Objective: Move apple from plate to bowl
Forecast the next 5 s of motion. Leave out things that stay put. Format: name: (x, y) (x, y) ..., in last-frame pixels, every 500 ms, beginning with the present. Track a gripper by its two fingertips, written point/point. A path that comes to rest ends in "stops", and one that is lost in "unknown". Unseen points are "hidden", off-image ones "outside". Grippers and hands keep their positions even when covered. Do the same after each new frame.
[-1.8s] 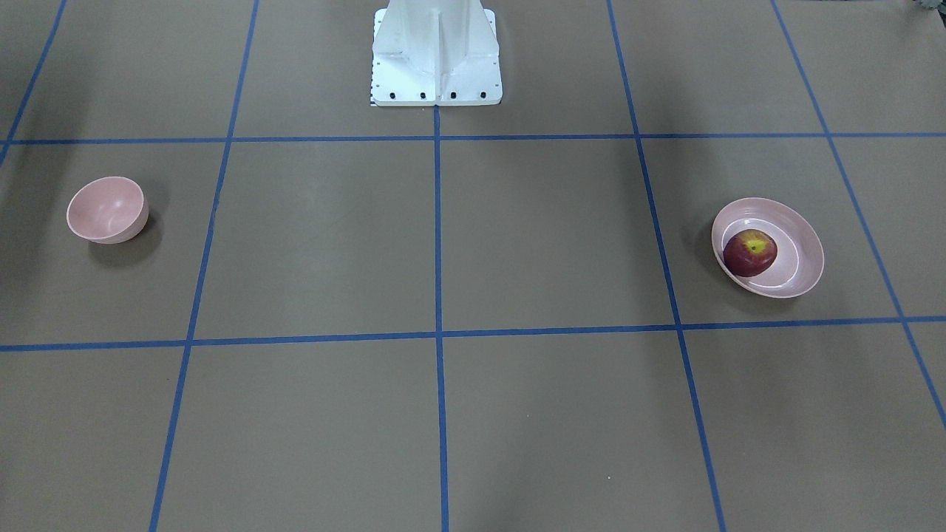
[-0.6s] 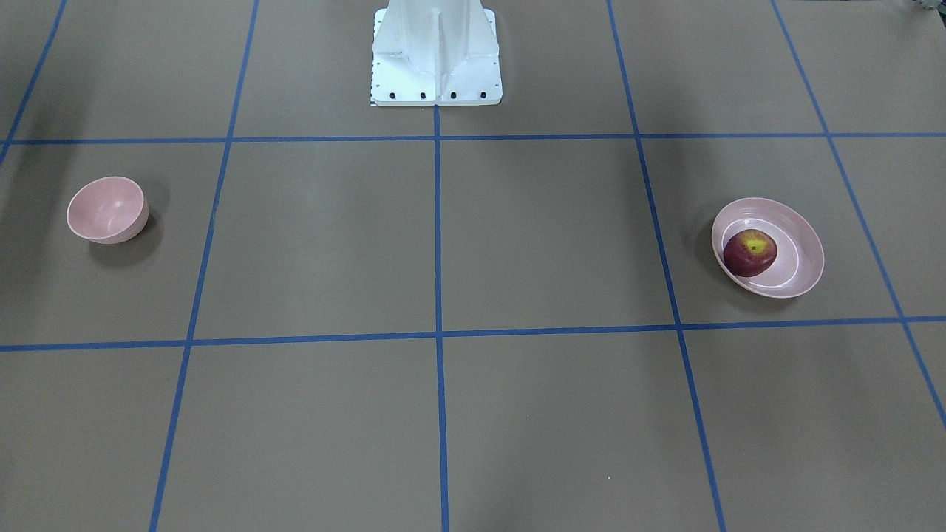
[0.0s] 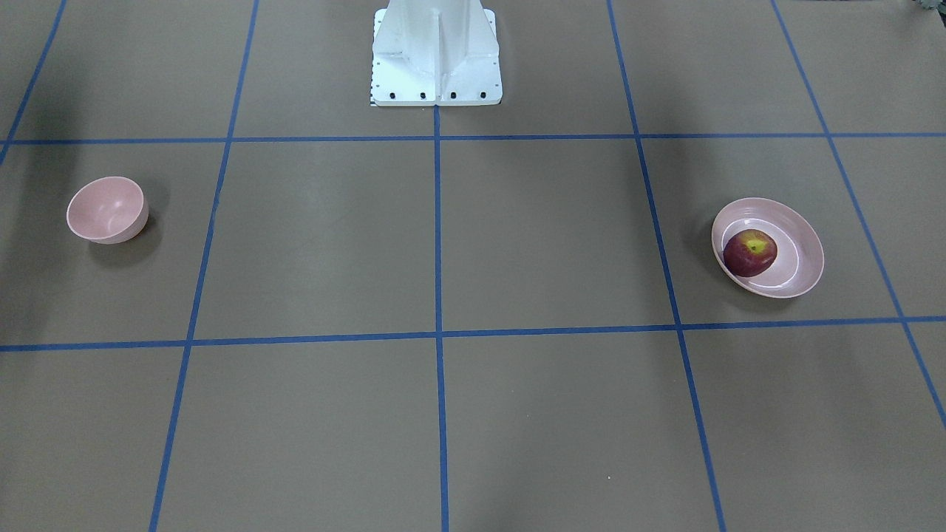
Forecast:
small pink bowl: (108, 210) (108, 210) (109, 210) (132, 218) (156, 226) (179, 233) (273, 234) (367, 235) (441, 235) stops
robot's right gripper: outside (48, 203)/outside (80, 205)/(30, 213) (89, 212)/(57, 218) (99, 211)/(97, 211) (154, 239)/(152, 239) (263, 254)/(261, 254) (368, 235)/(366, 235) (413, 231)/(411, 230) (418, 227)/(414, 226) (420, 233)/(397, 230)

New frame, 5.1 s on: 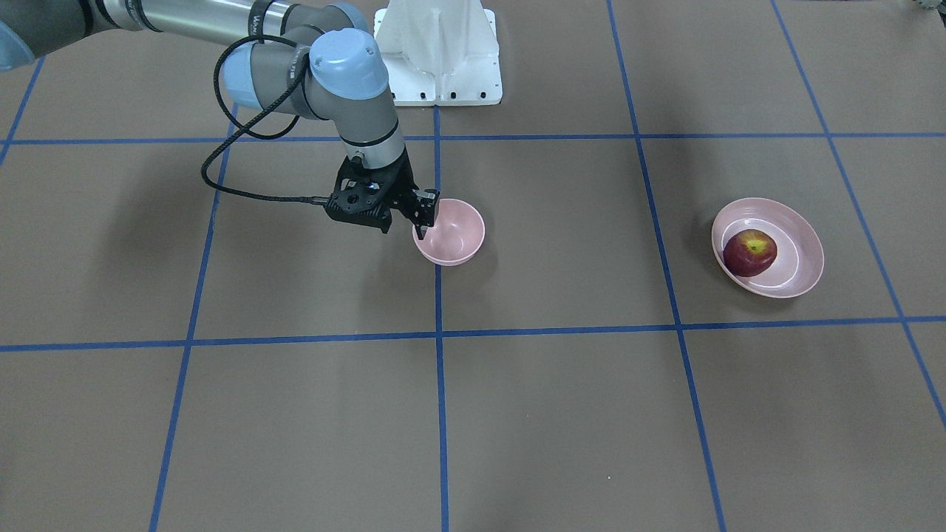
robot's left gripper: outside outside (940, 224)/(881, 211) (849, 243)/(793, 231) (795, 253)/(741, 243) (783, 254)/(729, 244) (786, 256)/(733, 247) (787, 262)/(734, 253) (784, 262)/(733, 253) (778, 257)/(727, 249) (777, 264)/(728, 256)
robot's right gripper: (418, 238)/(387, 232) (343, 260)/(286, 254) (179, 278)/(112, 283) outside outside stops

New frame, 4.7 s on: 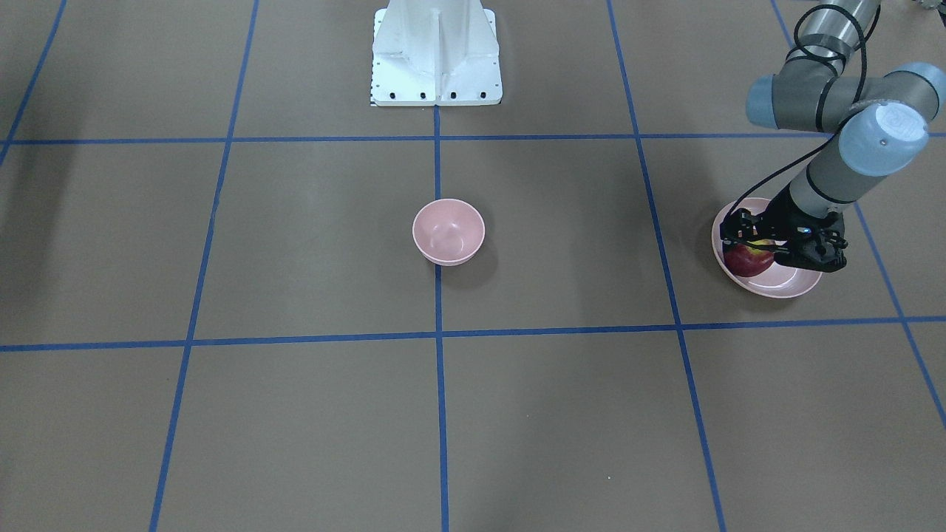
red apple: (749, 253) (737, 239) (724, 226) (680, 213) (529, 203) (464, 218) (448, 228) stops
robot's left gripper: (777, 258)/(727, 250) (775, 266)/(728, 258) (761, 249)/(721, 241) (708, 220)/(662, 215) (553, 201)/(506, 203) (481, 218)/(436, 221) (472, 231)/(429, 234) (471, 232)/(428, 234) (472, 232)/(421, 232) (506, 228)/(453, 227) (659, 223)/(604, 215)

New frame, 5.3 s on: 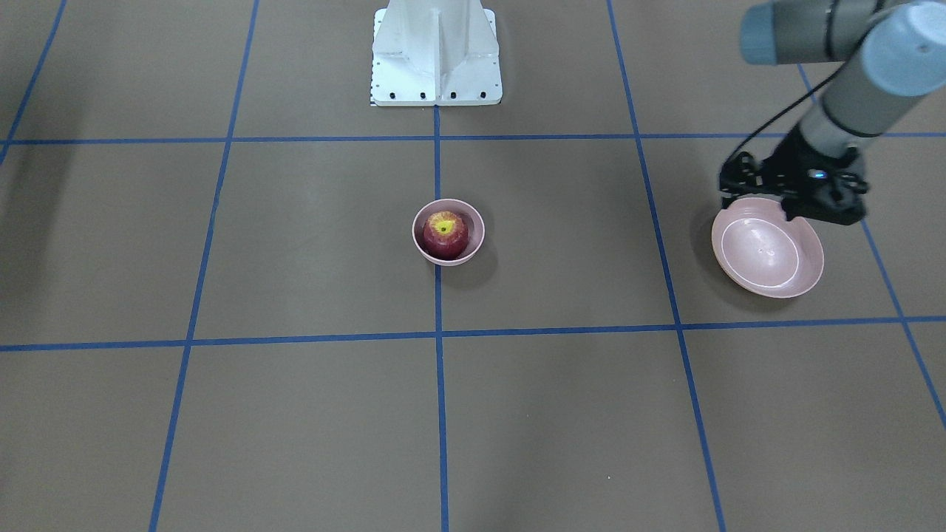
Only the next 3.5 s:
robot's left gripper: (786, 217)/(728, 205) outside/(928, 200) outside stops

